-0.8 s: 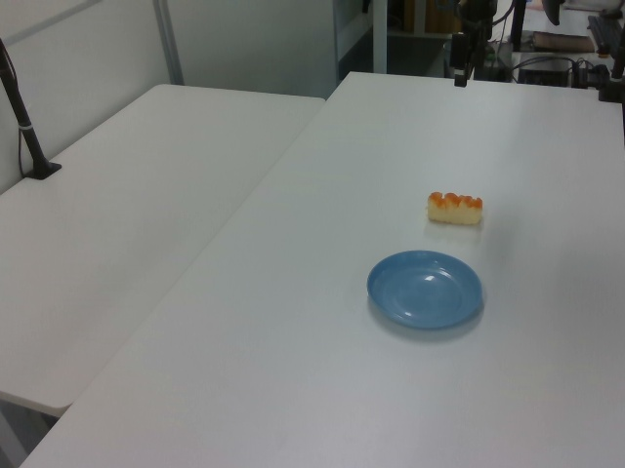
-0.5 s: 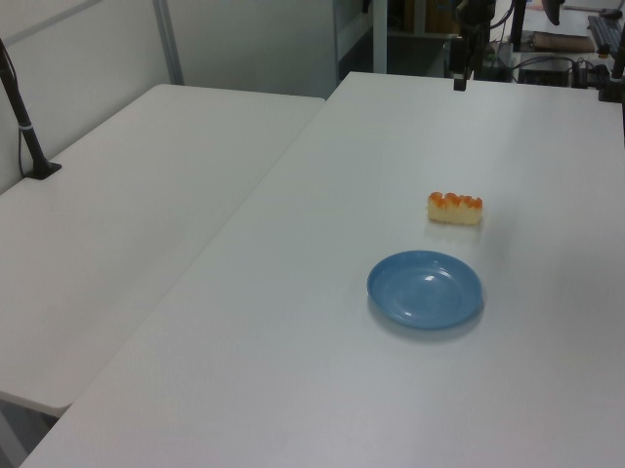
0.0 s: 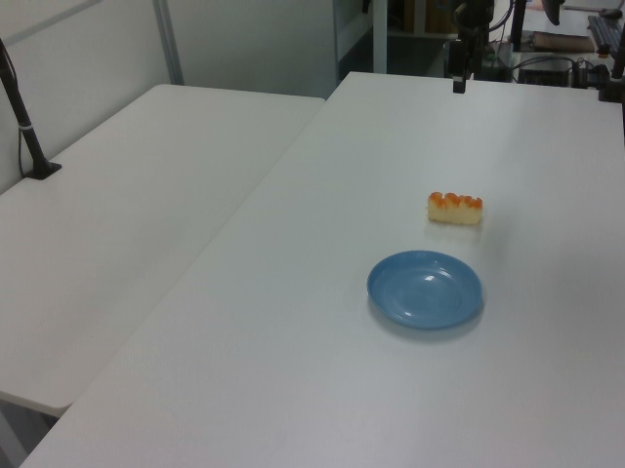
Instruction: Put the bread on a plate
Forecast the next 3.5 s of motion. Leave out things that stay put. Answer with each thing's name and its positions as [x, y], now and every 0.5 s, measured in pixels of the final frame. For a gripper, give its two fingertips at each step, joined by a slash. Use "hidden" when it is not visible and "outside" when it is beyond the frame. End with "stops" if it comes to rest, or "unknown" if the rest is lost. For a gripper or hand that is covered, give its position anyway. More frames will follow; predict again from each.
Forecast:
bread with orange top: [455, 209] [455, 209] [455, 209] [455, 208] [445, 202] [418, 203] [410, 251] [410, 283]
gripper: [475, 74]/[459, 93] [475, 100]/[464, 121] [454, 166]/[447, 189] [457, 194]/[452, 216] [452, 199]/[449, 209] [415, 192]/[410, 201] [409, 242]/[405, 255] [415, 258]/[408, 280]

